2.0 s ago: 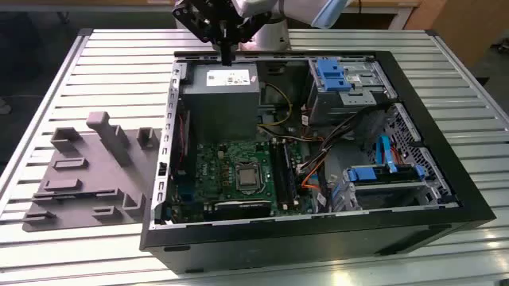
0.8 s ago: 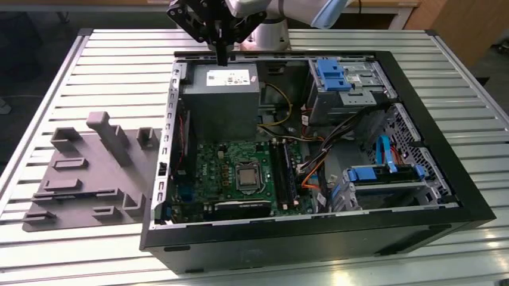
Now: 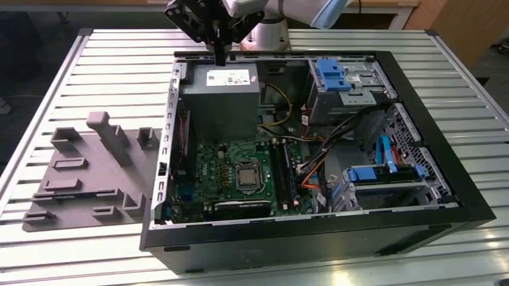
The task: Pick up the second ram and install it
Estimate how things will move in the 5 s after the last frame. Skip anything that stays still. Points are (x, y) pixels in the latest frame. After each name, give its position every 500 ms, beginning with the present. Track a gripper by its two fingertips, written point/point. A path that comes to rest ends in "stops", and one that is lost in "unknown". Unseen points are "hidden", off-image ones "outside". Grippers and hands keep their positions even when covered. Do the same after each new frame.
gripper: (221, 64)/(221, 63) (221, 64)/(220, 64) (219, 64)/(219, 64) (219, 64)/(218, 64) (217, 64)/(217, 64) (215, 64)/(215, 64) (214, 64)/(214, 64) (213, 64)/(213, 64) (211, 64)/(211, 64) stops

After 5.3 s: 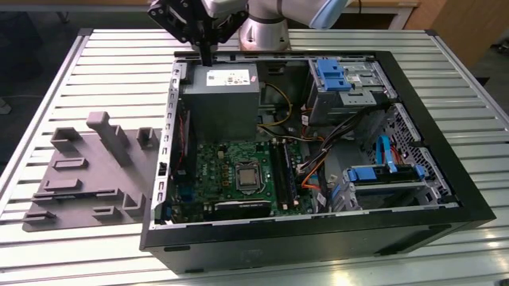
gripper: (208, 64)/(208, 64) (207, 64)/(206, 64) (206, 64)/(205, 64) (205, 64)/(204, 64) (203, 64)/(202, 64) (201, 64)/(201, 64) (199, 64)/(199, 64) (198, 64)/(197, 64) (196, 64)/(196, 64) (194, 64)/(194, 64) (192, 64)/(192, 64)

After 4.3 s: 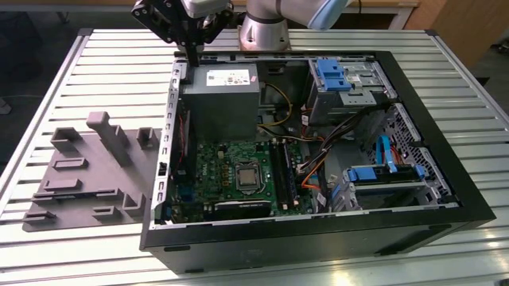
gripper: (195, 64)/(195, 64) (193, 64)/(192, 64) (190, 65)/(190, 65) (189, 65)/(188, 65) (188, 65)/(187, 65) (187, 65)/(186, 65) (185, 65)/(185, 65) (184, 65)/(184, 65) stops

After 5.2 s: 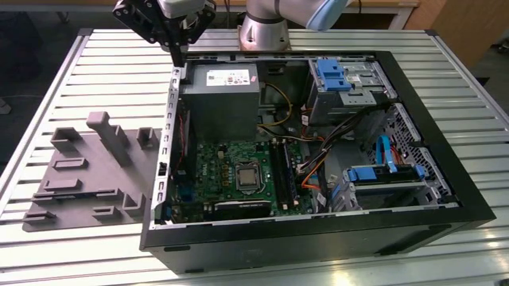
gripper: (180, 65)/(180, 65) (179, 65)/(179, 65) (179, 65)/(178, 65) (177, 65)/(176, 65) (175, 65)/(175, 65) (173, 65)/(172, 65) (171, 65)/(170, 65) (169, 65)/(168, 65) (167, 65)/(167, 65) stops

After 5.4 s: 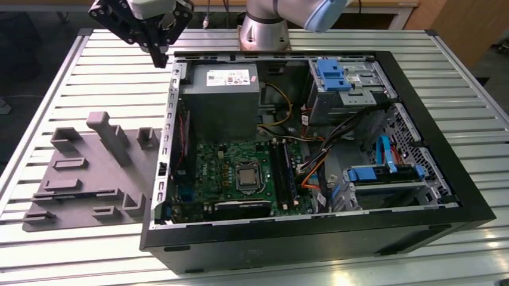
gripper: (162, 66)/(161, 66) (160, 66)/(159, 66) (158, 66)/(158, 66) (156, 66)/(155, 66) (154, 66)/(153, 66) (151, 67)/(151, 67) (149, 67)/(148, 67) (147, 68)/(146, 68) (144, 68)/(144, 68) stops

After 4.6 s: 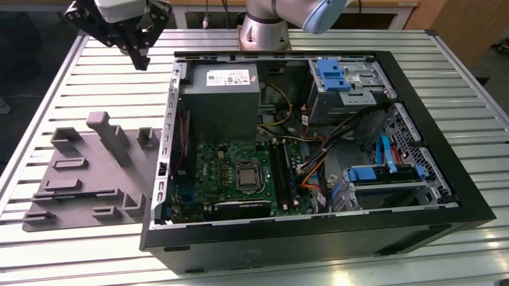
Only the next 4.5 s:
gripper: (142, 68)/(142, 68) (141, 69)/(140, 69) (139, 69)/(139, 69) (138, 69)/(137, 69) (136, 69)/(135, 69) (134, 69)/(134, 69) (132, 70)/(132, 70) (131, 70)/(130, 70) stops

